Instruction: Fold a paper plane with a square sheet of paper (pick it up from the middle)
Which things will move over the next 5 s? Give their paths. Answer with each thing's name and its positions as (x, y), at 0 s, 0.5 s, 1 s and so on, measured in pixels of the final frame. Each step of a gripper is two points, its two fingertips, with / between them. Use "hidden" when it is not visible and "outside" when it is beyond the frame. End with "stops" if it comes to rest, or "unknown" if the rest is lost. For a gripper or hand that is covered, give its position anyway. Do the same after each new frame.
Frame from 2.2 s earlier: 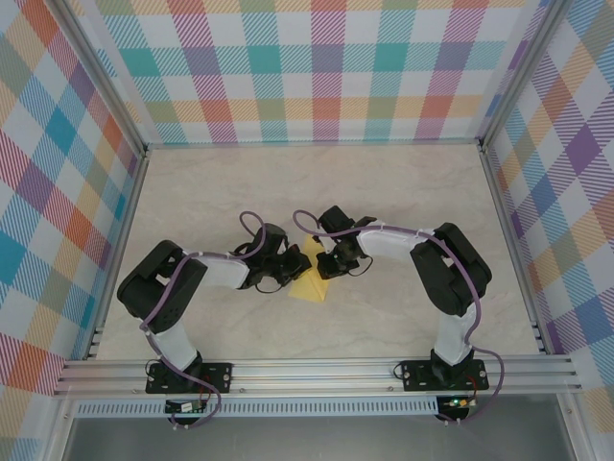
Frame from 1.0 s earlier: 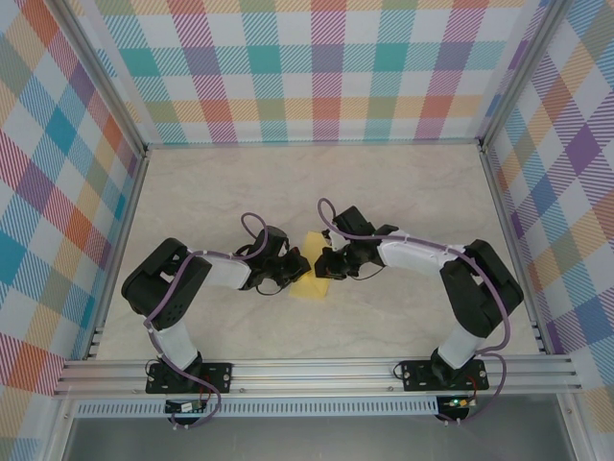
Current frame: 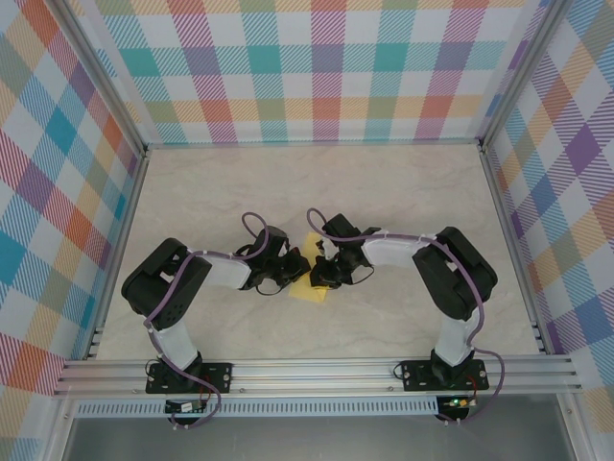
robot's left gripper: (310, 270)/(310, 270) (310, 270)/(310, 270) (310, 270)/(310, 270) (310, 271)/(310, 271) (311, 272)/(311, 272) (312, 273)/(312, 273) (312, 274)/(312, 274) (313, 273)/(313, 273) (311, 273)/(311, 273) (304, 266)/(304, 266) (296, 259)/(296, 259)
robot's right gripper: (312, 286)/(315, 287) (314, 288)/(317, 289) (311, 290)/(313, 290) (315, 297)/(317, 297) (318, 301)/(321, 301) (322, 304)/(325, 304) (332, 310)/(336, 311) (317, 292)/(321, 293) (321, 298)/(322, 298) stops

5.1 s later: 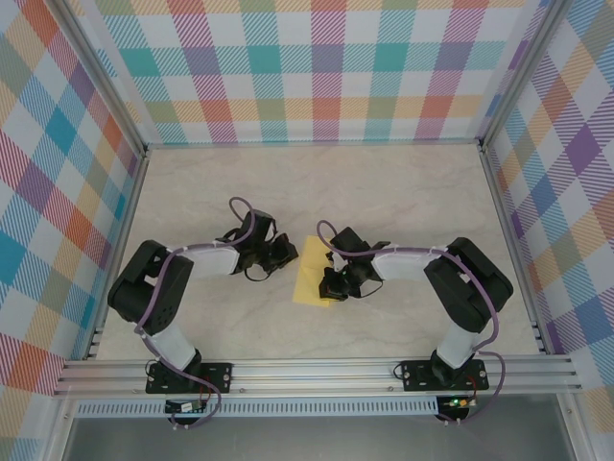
yellow folded paper: (318, 272) (318, 272) (318, 272) (318, 272) (318, 272) (317, 272) (315, 272) (315, 272) (314, 271) (313, 270) (337, 269)
robot's left gripper: (296, 256)/(296, 256) (311, 264)/(311, 264) (307, 271)/(307, 271) (307, 271)/(307, 271) (307, 271)/(307, 271) (307, 271)/(307, 271) (306, 271)/(306, 271) (305, 271)/(305, 271) (305, 270)/(305, 270) (292, 261)/(295, 259) (247, 267)/(261, 257)
robot's right gripper: (321, 298)/(322, 298) (321, 298)/(322, 298) (317, 293)/(319, 294) (313, 291)/(316, 292) (320, 300)/(323, 301) (328, 308)/(332, 309) (328, 283)/(338, 288) (322, 284)/(330, 288) (317, 277)/(323, 281) (318, 278)/(319, 279) (334, 251)/(335, 251)

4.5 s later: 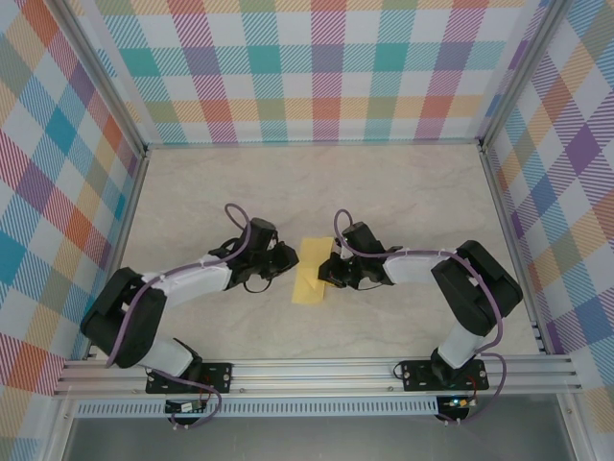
yellow folded paper: (313, 270) (337, 269) (362, 268) (314, 275) stops
robot's left gripper: (292, 261)/(296, 259) (248, 267)/(262, 257) (229, 276)/(246, 261) (220, 281)/(237, 264) (231, 286)/(250, 270) (279, 258)/(288, 252) (297, 251)/(302, 247) (298, 247)/(302, 244) (300, 246)/(305, 242) (301, 236)/(311, 231) (302, 252)/(311, 248)
robot's right gripper: (318, 278)/(319, 279) (334, 251)/(334, 252) (358, 260)/(359, 259) (296, 284)/(309, 280) (304, 277)/(311, 278) (302, 286)/(306, 287) (301, 285)/(305, 287) (301, 292)/(307, 295) (306, 299)/(312, 301) (328, 279)/(338, 283) (330, 285)/(340, 289)

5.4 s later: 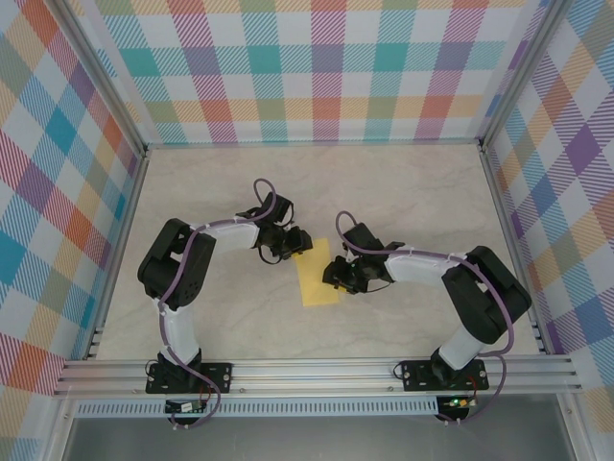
robot's right gripper: (325, 282)/(335, 286) (329, 283)/(340, 287) (329, 283)/(337, 287) (325, 278)/(334, 282) (326, 279)/(336, 282) (319, 280)/(327, 283) (320, 282)/(331, 286) (312, 300)/(324, 308) (315, 293)/(326, 302) (320, 282)/(332, 291) (316, 267)/(327, 274)

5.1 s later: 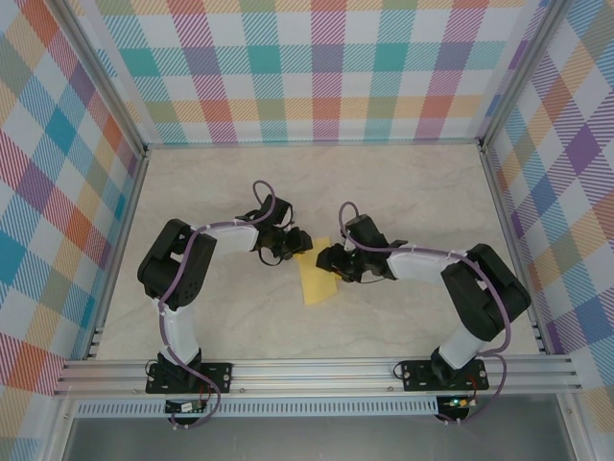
robot's left gripper: (304, 252)/(311, 249) (304, 253)/(312, 249) (299, 261)/(315, 261) (314, 295)/(331, 308) (324, 291)/(336, 303) (329, 294)/(329, 294) (320, 288)/(320, 288) (316, 290)/(316, 290) (315, 289)/(315, 289) (313, 284)/(313, 284) (310, 282)/(310, 282)
robot's right gripper: (318, 265)/(328, 271) (324, 270)/(326, 271) (329, 271)/(330, 272) (325, 267)/(329, 271) (324, 267)/(328, 271) (325, 268)/(330, 273) (337, 256)/(347, 262) (327, 251)/(331, 253) (326, 257)/(329, 258) stops

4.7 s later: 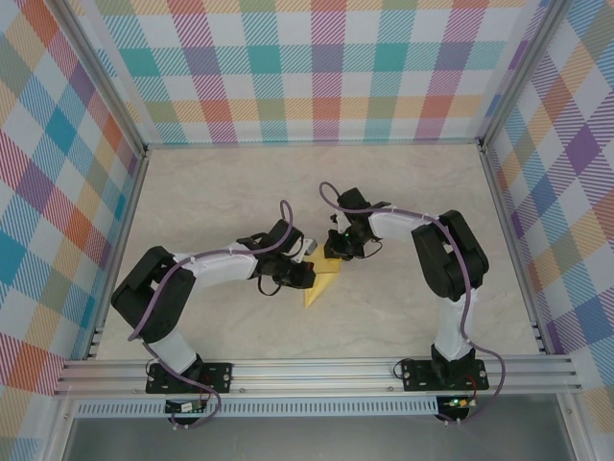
robot's right gripper: (327, 258)/(329, 259) (327, 258)/(330, 259) (326, 258)/(330, 259) (326, 259)/(330, 259) (326, 259)/(330, 259) (326, 258)/(332, 259) (336, 253)/(341, 254) (330, 253)/(333, 253) stops

